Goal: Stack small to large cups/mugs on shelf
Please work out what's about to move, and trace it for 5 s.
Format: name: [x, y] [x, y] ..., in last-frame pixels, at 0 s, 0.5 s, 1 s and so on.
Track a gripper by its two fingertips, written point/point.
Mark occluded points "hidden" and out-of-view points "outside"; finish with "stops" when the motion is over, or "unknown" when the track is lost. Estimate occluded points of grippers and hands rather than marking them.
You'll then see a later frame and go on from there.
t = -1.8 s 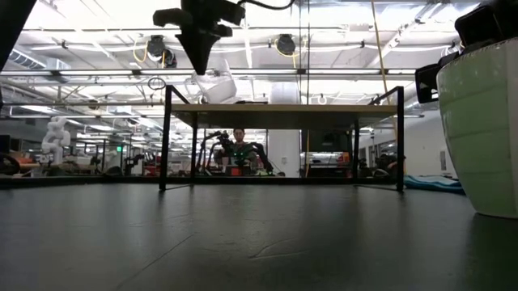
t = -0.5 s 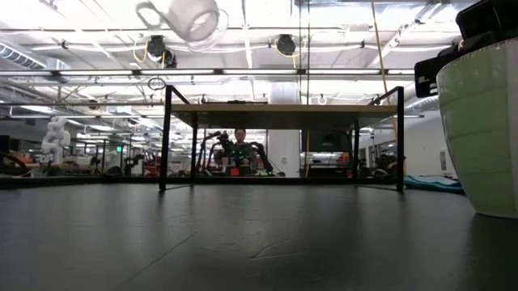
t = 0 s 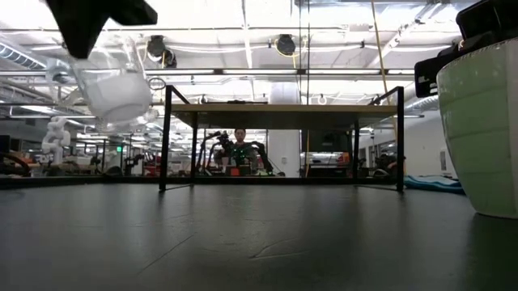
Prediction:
clear footed mug: [109, 85] [99, 125] [87, 144] [86, 151] [88, 149] [94, 148] [97, 154] stops
left gripper: [76, 57]/[85, 58] [62, 94]/[74, 95] [49, 118]/[62, 119] [47, 125]/[59, 126] [54, 119]/[67, 121] [67, 108]/[81, 110] [67, 103]/[84, 105] [90, 86]/[106, 87] [105, 70]/[120, 70] [107, 60]/[119, 57] [109, 51]/[119, 45]

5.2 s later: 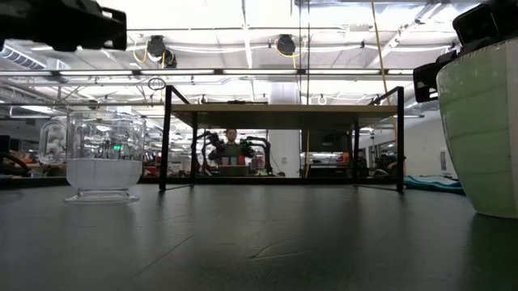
left gripper: [109, 47]/[119, 40] [124, 73]/[130, 66] [125, 69]/[131, 62] [129, 63]/[134, 58] [134, 59]/[138, 55] [137, 58]/[140, 54] [138, 60]/[141, 56] [139, 62]/[142, 58] [141, 64]/[144, 60] [150, 73]/[152, 69] [149, 78]/[151, 75]
right gripper: [453, 87]/[444, 82] [453, 87]/[444, 82] [453, 87]/[444, 82] [453, 87]/[443, 82] [451, 86]/[442, 81] [436, 80]/[429, 77] [400, 66]/[398, 66] [364, 52]/[367, 56] [319, 37]/[322, 41] [255, 36]/[258, 41] [201, 28]/[205, 34]

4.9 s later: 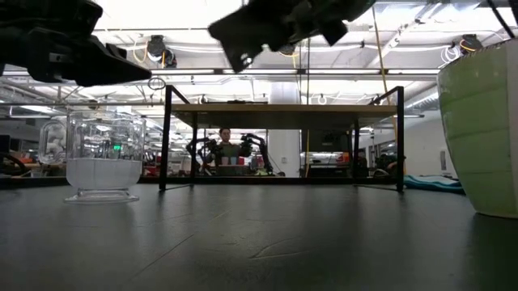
clear footed mug: [99, 157] [99, 157] [99, 157] [99, 157] [99, 157] [98, 156] [96, 156] [94, 155] [100, 144] [145, 132] [184, 132]
left gripper: [149, 77]/[151, 74] [149, 85]/[151, 82] [150, 87]/[152, 84] [150, 87]/[152, 84] [147, 91]/[149, 88] [145, 94]/[147, 91] [143, 96]/[146, 93] [141, 99]/[144, 95] [141, 101]/[145, 97] [143, 105]/[147, 101] [147, 98]/[150, 95]
right gripper: [208, 29]/[212, 36] [173, 22]/[178, 29] [155, 64]/[159, 70] [137, 69]/[143, 74] [119, 92]/[127, 96] [113, 105]/[120, 108] [109, 112]/[115, 116] [104, 119]/[109, 124] [118, 120]/[122, 125] [164, 95]/[169, 100] [200, 98]/[206, 104]

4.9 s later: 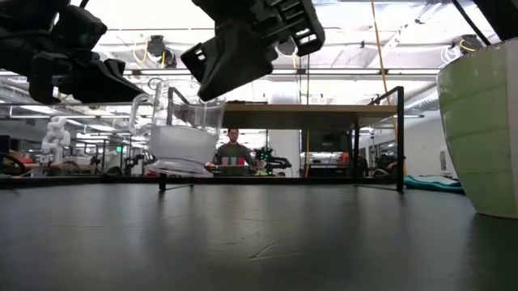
clear footed mug: [182, 129] [190, 143] [194, 152] [192, 156] stops
left gripper: [147, 99]/[150, 95] [147, 97]/[150, 93] [147, 95]/[150, 92] [147, 95]/[150, 92] [147, 95]/[150, 92] [144, 91]/[146, 87] [141, 76]/[143, 72] [176, 66]/[182, 61] [204, 69]/[210, 64] [193, 72]/[212, 77] [196, 74]/[215, 78]
right gripper: [198, 95]/[204, 101] [208, 110]/[214, 115] [212, 117]/[219, 123] [209, 114]/[217, 122] [199, 98]/[206, 104] [241, 44]/[248, 48] [333, 14]/[343, 21] [402, 40]/[412, 52] [422, 50]/[431, 65] [429, 27]/[435, 50] [461, 28]/[460, 54]

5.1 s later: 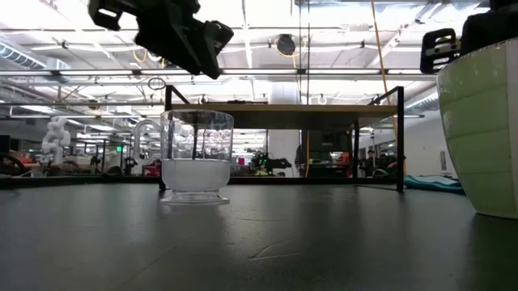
clear footed mug: [191, 157] [191, 157] [191, 157] [191, 157] [191, 157] [191, 157] [191, 157] [191, 157] [188, 155] [183, 151] [215, 129]
left gripper: [197, 74]/[216, 78] [192, 84]/[212, 90] [198, 109]/[216, 112] [201, 120]/[218, 122] [202, 122]/[220, 123] [201, 122]/[219, 124] [201, 124]/[218, 125] [200, 126]/[217, 127] [201, 134]/[214, 134] [203, 145]/[212, 146] [224, 124]/[231, 123]
right gripper: [468, 28]/[465, 55] [461, 40]/[459, 65] [458, 45]/[457, 70] [457, 47]/[456, 72] [457, 48]/[456, 72] stops

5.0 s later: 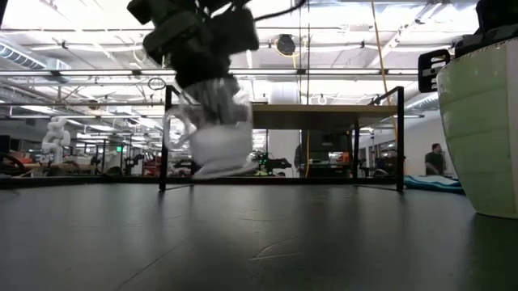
clear footed mug: [215, 129] [278, 40] [270, 16] [245, 31] [231, 55] [225, 76] [223, 79] [223, 80] [223, 83] [223, 86] [223, 87]
left gripper: [224, 124]/[231, 123] [273, 36]/[280, 32] [263, 18]/[269, 15] [237, 34]/[243, 32] [223, 56]/[229, 55] [217, 75]/[222, 75] [214, 79]/[219, 79] [213, 79]/[219, 79] [213, 82]/[219, 82] [212, 85]/[219, 85] [210, 85]/[219, 86]

